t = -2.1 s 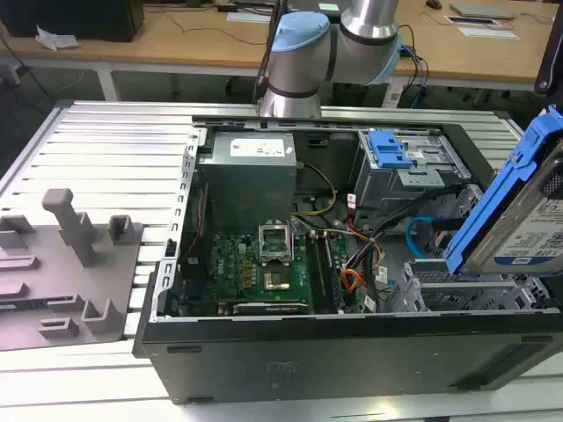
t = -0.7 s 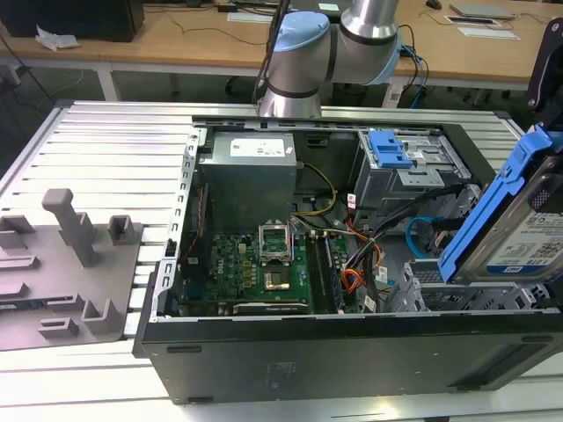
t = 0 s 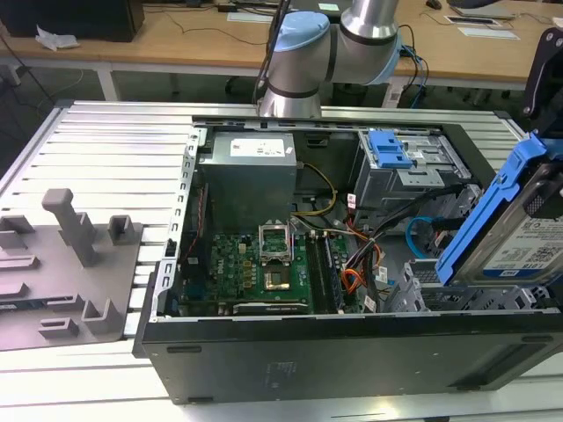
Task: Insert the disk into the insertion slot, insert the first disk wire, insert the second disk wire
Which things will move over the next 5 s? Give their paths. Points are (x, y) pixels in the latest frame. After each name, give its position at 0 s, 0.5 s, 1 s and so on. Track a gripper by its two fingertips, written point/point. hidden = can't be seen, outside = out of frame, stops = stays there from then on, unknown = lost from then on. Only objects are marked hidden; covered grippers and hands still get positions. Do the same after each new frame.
hard disk in blue caddy: (530, 221) (528, 225) (526, 228) (524, 230) (523, 232) (521, 234) (517, 232) (514, 230) (509, 226) (502, 221) (497, 222)
black two-finger gripper: (535, 216)/(530, 202) (532, 221)/(527, 207) (529, 225)/(524, 211) (527, 228)/(522, 214) (525, 231)/(520, 217) (523, 234)/(518, 220) (518, 232)/(514, 218) (514, 229)/(511, 216) (508, 225)/(505, 212) (501, 219)/(497, 207) (496, 221)/(492, 208)

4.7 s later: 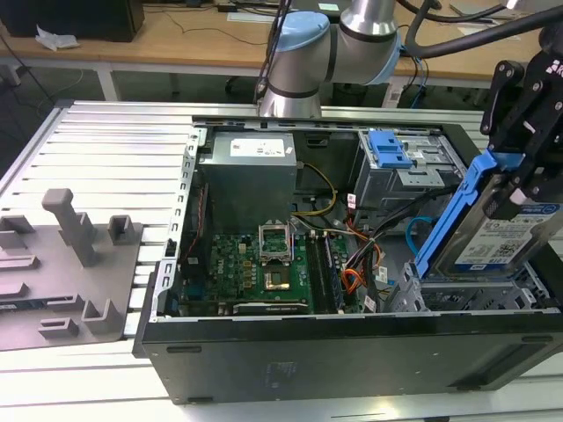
hard disk in blue caddy: (500, 219) (496, 224) (492, 228) (489, 232) (486, 236) (483, 240) (480, 243) (477, 246) (461, 273) (444, 299) (444, 299)
black two-finger gripper: (498, 217)/(494, 205) (494, 223)/(491, 211) (490, 228)/(487, 215) (486, 232)/(483, 220) (483, 236)/(480, 224) (480, 240)/(476, 228) (477, 244)/(474, 232) (475, 247)/(471, 235) (475, 250)/(464, 231) (475, 251)/(457, 226) (471, 245)/(460, 230)

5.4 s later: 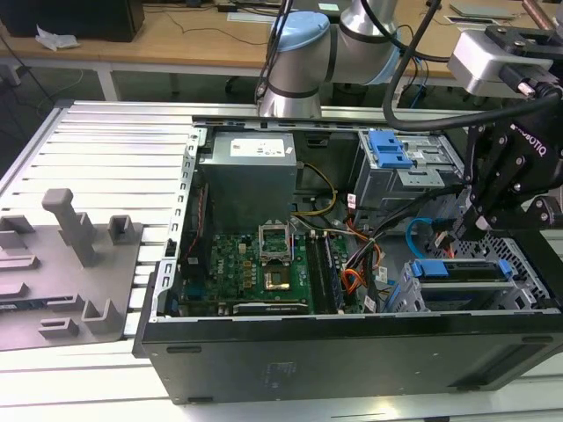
black two-finger gripper: (467, 239)/(463, 234) (468, 239)/(463, 234) (472, 241)/(468, 236) (472, 245)/(468, 240) (466, 255)/(462, 249) (461, 262)/(457, 257) (456, 268)/(452, 263) (454, 272)/(450, 266) stops

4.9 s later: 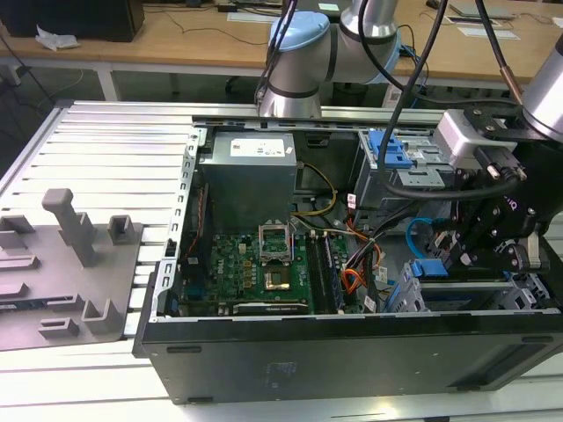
black two-finger gripper: (454, 272)/(450, 266) (457, 278)/(447, 258) (457, 278)/(447, 258) (471, 276)/(460, 257) (479, 272)/(468, 253) (479, 265)/(468, 247) (479, 258)/(468, 240) (475, 250)/(465, 233) (471, 243)/(461, 226) (467, 235)/(458, 219) (465, 227)/(456, 211)

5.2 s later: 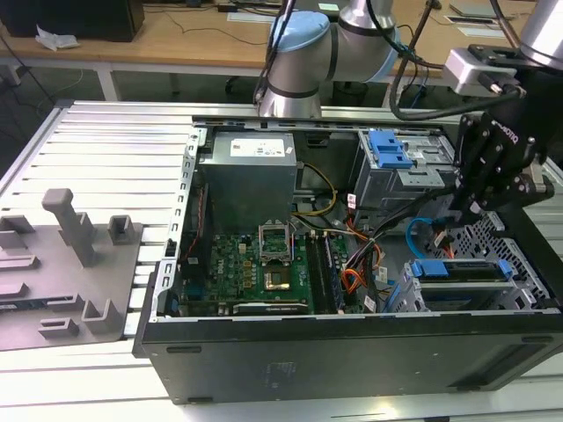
red-orange power cable with black connector: (444, 238) (444, 238) (444, 238) (444, 239) (446, 241) (448, 242) (450, 244) (453, 246) (457, 249) (460, 251) (461, 251)
black two-finger gripper: (464, 223)/(455, 207) (458, 224)/(449, 209) (455, 227)/(448, 214) (453, 227)/(448, 218) (456, 232)/(451, 224) (460, 238)/(456, 230) (464, 244)/(460, 237) (469, 250)/(464, 243) (476, 256)/(471, 249) (481, 261)/(476, 254) (482, 263)/(477, 256)

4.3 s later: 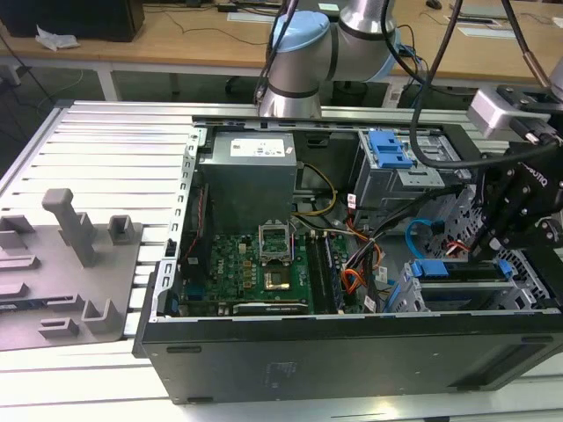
black two-finger gripper: (480, 260)/(476, 253) (481, 262)/(477, 255) (482, 265)/(478, 258) (483, 267)/(479, 260) (484, 270)/(479, 262) (484, 271)/(479, 262) (490, 258)/(484, 248) (490, 250)/(482, 239) (480, 249)/(472, 237) (477, 248)/(469, 234) (468, 245)/(459, 229)

